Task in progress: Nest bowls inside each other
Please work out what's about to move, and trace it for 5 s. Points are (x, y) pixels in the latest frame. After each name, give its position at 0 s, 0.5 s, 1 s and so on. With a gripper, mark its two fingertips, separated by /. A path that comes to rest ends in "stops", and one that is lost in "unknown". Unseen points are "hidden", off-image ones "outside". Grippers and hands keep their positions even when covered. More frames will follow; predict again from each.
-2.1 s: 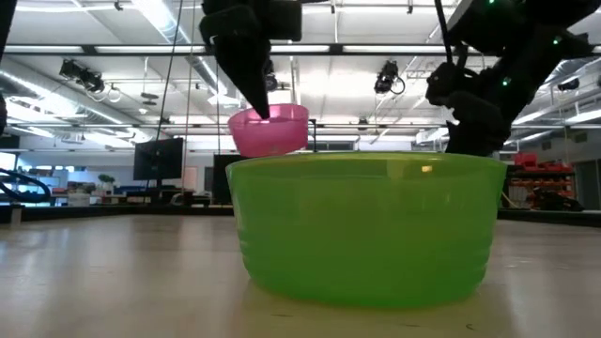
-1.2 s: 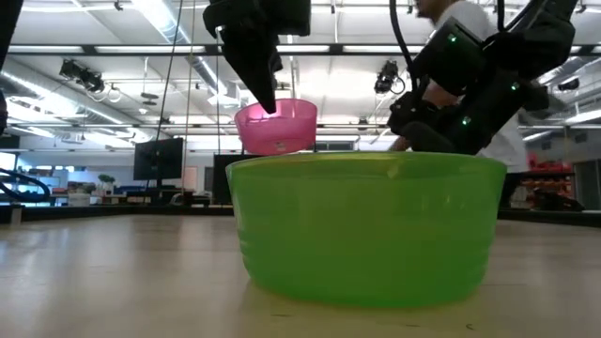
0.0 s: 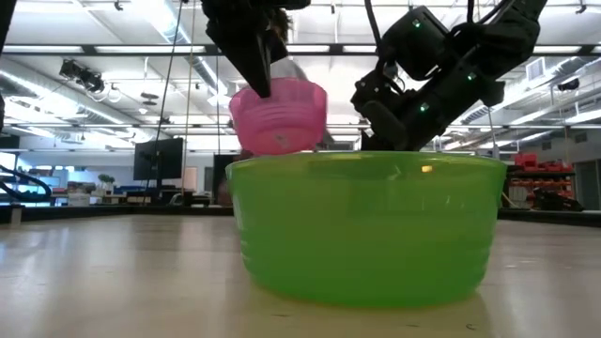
robot's left gripper: (267, 96)/(267, 95) (265, 158)/(265, 158) (271, 180)/(270, 180) (279, 182)/(278, 183) (281, 178)/(280, 180) (292, 145)/(290, 148) (263, 111)/(261, 115) (234, 89)/(234, 93) (211, 62)/(212, 64) (200, 64)/(201, 65) (199, 65)/(201, 66)
robot's right gripper: (340, 187)/(340, 187) (354, 201)/(354, 201) (356, 203)/(356, 203) (359, 206)/(359, 206) (358, 206)/(359, 206) (359, 206)/(360, 206) (357, 186)/(357, 187) (388, 106)/(388, 108) (416, 87)/(415, 90) (422, 79)/(421, 82) (452, 66)/(448, 72)

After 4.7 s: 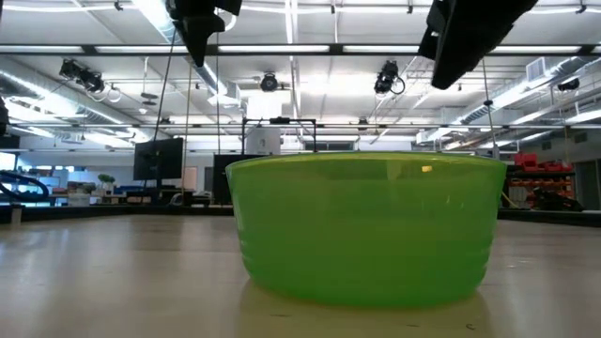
green plastic bowl: (366, 228) (366, 228) (366, 228) (369, 219) (372, 209) (388, 213) (422, 227) (433, 226) (450, 227) (438, 215) (386, 189)
robot's right gripper: (441, 82)/(439, 86) (470, 71)/(462, 83) (439, 90)/(428, 104) (418, 129)/(408, 140) (418, 168)/(408, 176) (409, 169)/(401, 177) (409, 172)/(401, 179) (419, 189)/(411, 195) (403, 191)/(400, 194) (389, 194)/(388, 194) (359, 178)/(359, 178)

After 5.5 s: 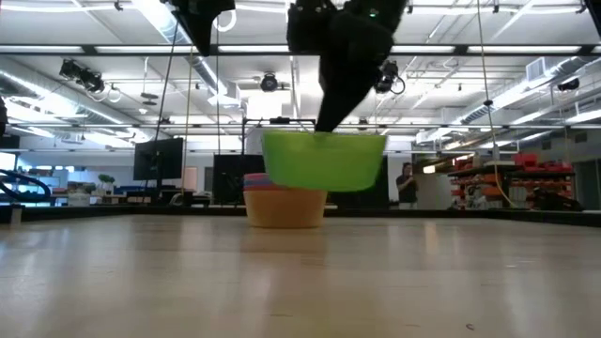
green plastic bowl: (324, 161) (294, 128) (287, 142) (285, 167) (287, 186) stops
robot's left gripper: (206, 56)/(206, 56) (205, 56)/(206, 57) (204, 58)/(205, 58) (204, 59)/(204, 60) (204, 59)/(204, 59) (204, 59)/(205, 60) (173, 94)/(173, 95) (114, 128)/(114, 129) (79, 111)/(78, 111) (59, 148)/(59, 149) outside
robot's right gripper: (322, 139)/(322, 139) (293, 114)/(293, 114) (295, 128)/(295, 128) (292, 160)/(292, 160) (294, 177)/(294, 177) (293, 169)/(295, 171) (321, 145)/(322, 146) (340, 133)/(340, 134) (366, 113)/(364, 114) (414, 22)/(410, 28) (488, 81)/(483, 86)

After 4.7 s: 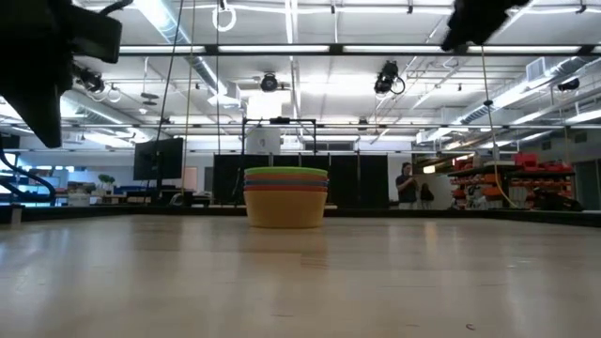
purple plastic bowl: hidden hidden hidden hidden hidden (1, 201) (6, 210) (69, 164) (159, 112) (234, 100) (273, 115)
robot's left gripper: (54, 147)/(53, 146) outside outside outside outside outside outside (77, 153)/(77, 153) (172, 102)/(172, 102) (230, 91)/(230, 91) (262, 116)/(262, 116)
robot's right gripper: (445, 40)/(442, 47) (506, 92)/(501, 97) (517, 130)/(513, 133) (518, 134)/(514, 137) (516, 132)/(511, 135) (515, 132)/(511, 135) (511, 131)/(507, 133) (505, 129)/(502, 131) (505, 129)/(502, 131) (500, 127)/(497, 129) (498, 124)/(495, 127)

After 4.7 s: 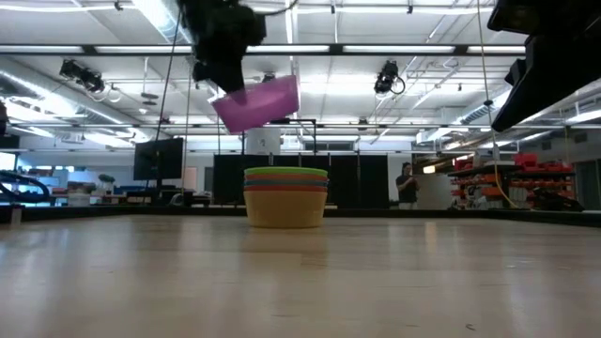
purple plastic bowl: (257, 104) (284, 122) (293, 146) (292, 155) (290, 167) (291, 178) (291, 175) (291, 179) stops
robot's left gripper: (244, 101)/(244, 101) (281, 112)/(281, 112) (281, 143)/(281, 143) (276, 153)/(276, 153) (280, 159)/(280, 159) (280, 169)/(280, 169) (279, 169)/(279, 169) (280, 169)/(282, 168) (277, 160)/(279, 158) (301, 108)/(303, 106) (308, 46)/(309, 44)
robot's right gripper: (499, 126)/(496, 128) (497, 124)/(494, 126) (497, 123)/(494, 126) (497, 123)/(494, 126) (497, 123)/(494, 126) (497, 122)/(494, 125) (495, 120)/(492, 123) (495, 120)/(492, 123) (495, 120)/(491, 122) (494, 117)/(490, 120) (481, 35)/(477, 41)

